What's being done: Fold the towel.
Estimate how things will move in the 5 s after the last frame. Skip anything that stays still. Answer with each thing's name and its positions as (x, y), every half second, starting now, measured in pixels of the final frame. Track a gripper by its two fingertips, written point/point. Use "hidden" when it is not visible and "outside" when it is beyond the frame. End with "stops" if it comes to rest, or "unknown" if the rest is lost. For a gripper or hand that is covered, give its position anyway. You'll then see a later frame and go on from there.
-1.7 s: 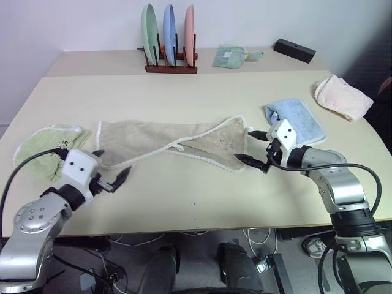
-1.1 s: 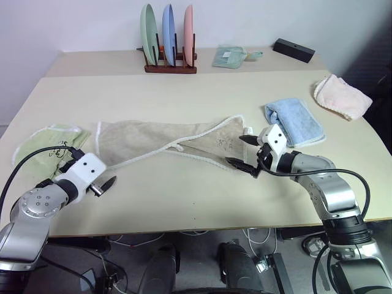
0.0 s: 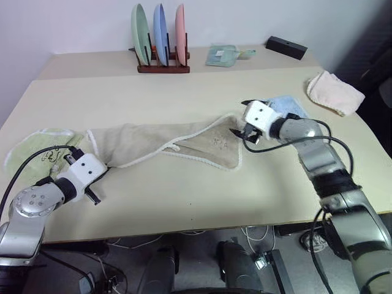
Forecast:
beige towel with white trim: (166, 143) (158, 148) (154, 149) (176, 130) (174, 140) (173, 157) (173, 154) (170, 150) (170, 148) (171, 148) (174, 148)
left gripper: (106, 166)/(110, 168) (103, 182)/(106, 185) (101, 187)/(105, 190) (89, 129)/(92, 132) (86, 149)/(88, 152) (87, 182)/(90, 185) (90, 159)/(92, 162) (96, 148)/(98, 151) (96, 140)/(101, 143) (85, 124)/(109, 132) (143, 137)/(163, 157)
right gripper: (241, 102)/(229, 129) (227, 108)/(221, 127) (222, 120)/(221, 123) (242, 89)/(241, 92) (251, 120)/(252, 124) (265, 156)/(266, 160) (247, 133)/(249, 137) (237, 125)/(237, 128) (239, 124)/(238, 129) (259, 115)/(252, 129) (259, 150)/(243, 158)

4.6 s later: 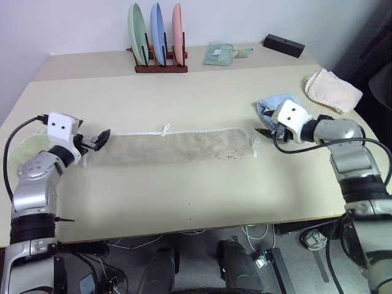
beige towel with white trim: (171, 148) (175, 148) (175, 148) (182, 148) (189, 149) (192, 149) (192, 149) (192, 149) (192, 149) (192, 149) (167, 145)
left gripper: (83, 121)/(110, 129) (159, 141)/(176, 164) (181, 151)/(196, 179) (179, 150)/(195, 176) (177, 148)/(194, 173) (175, 148)/(193, 171) (170, 150)/(190, 172) (162, 159)/(183, 177) (141, 178)/(162, 174) (147, 153)/(153, 145) (111, 135)/(114, 131)
right gripper: (263, 113)/(255, 129) (258, 159)/(240, 165) (241, 146)/(238, 142) (232, 149)/(230, 147) (222, 151)/(221, 153) (224, 145)/(217, 152) (231, 130)/(218, 146) (217, 139)/(216, 142) (218, 110)/(205, 139) (200, 141)/(194, 172) (206, 147)/(199, 179)

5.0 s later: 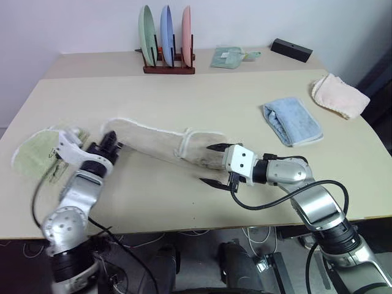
beige towel with white trim: (167, 145) (179, 140) (186, 146) (187, 148) (188, 151) (187, 153) (186, 152) (179, 152) (228, 101) (291, 82) (295, 100)
left gripper: (111, 135)/(114, 131) (175, 133)/(177, 136) (204, 159)/(207, 161) (177, 149)/(185, 158) (178, 145)/(183, 149) (176, 141)/(179, 142) (171, 156)/(173, 157) (171, 162)/(174, 164) (170, 158)/(172, 160) (162, 150)/(164, 152) (149, 144)/(152, 146)
right gripper: (206, 147)/(199, 179) (206, 146)/(200, 177) (214, 146)/(206, 176) (225, 139)/(224, 142) (211, 144)/(209, 147) (202, 146)/(200, 148) (223, 150)/(206, 155) (194, 154)/(190, 151) (246, 99)/(244, 95) (305, 78)/(295, 79) (316, 89)/(296, 95)

